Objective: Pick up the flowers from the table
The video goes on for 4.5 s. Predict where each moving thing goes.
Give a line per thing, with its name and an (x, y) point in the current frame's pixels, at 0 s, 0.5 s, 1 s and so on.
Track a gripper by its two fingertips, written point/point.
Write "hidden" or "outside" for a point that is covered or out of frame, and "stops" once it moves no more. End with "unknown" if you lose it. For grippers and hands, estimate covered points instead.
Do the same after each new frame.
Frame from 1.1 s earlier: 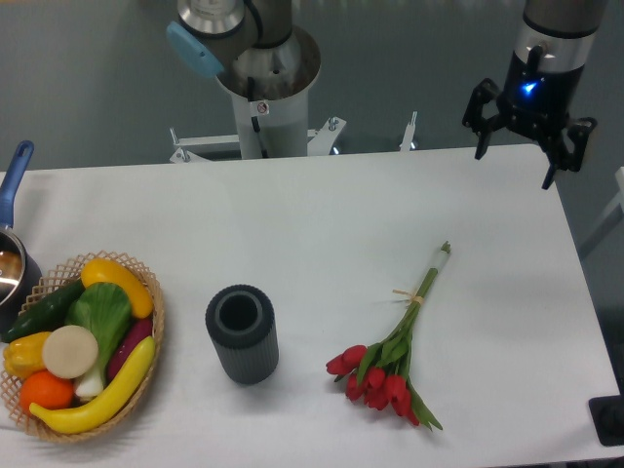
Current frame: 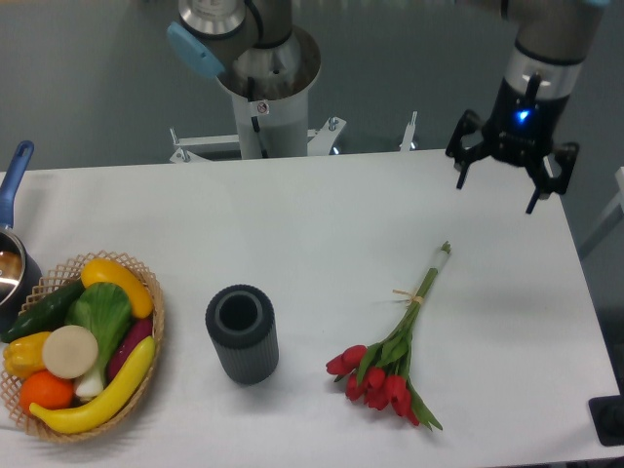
red tulip bouquet: (393, 351) (393, 351) (393, 351) (393, 351) (393, 351) (393, 351) (390, 350) (398, 349) (421, 343) (442, 330)
gripper: (528, 209)/(464, 187) (495, 265)/(437, 242) (484, 299)/(431, 274) (451, 329)/(403, 302) (432, 346)/(386, 318) (415, 352)/(371, 323) (408, 351)/(379, 332) (404, 348)/(387, 338) (429, 338)/(414, 330) (454, 317)/(434, 310)

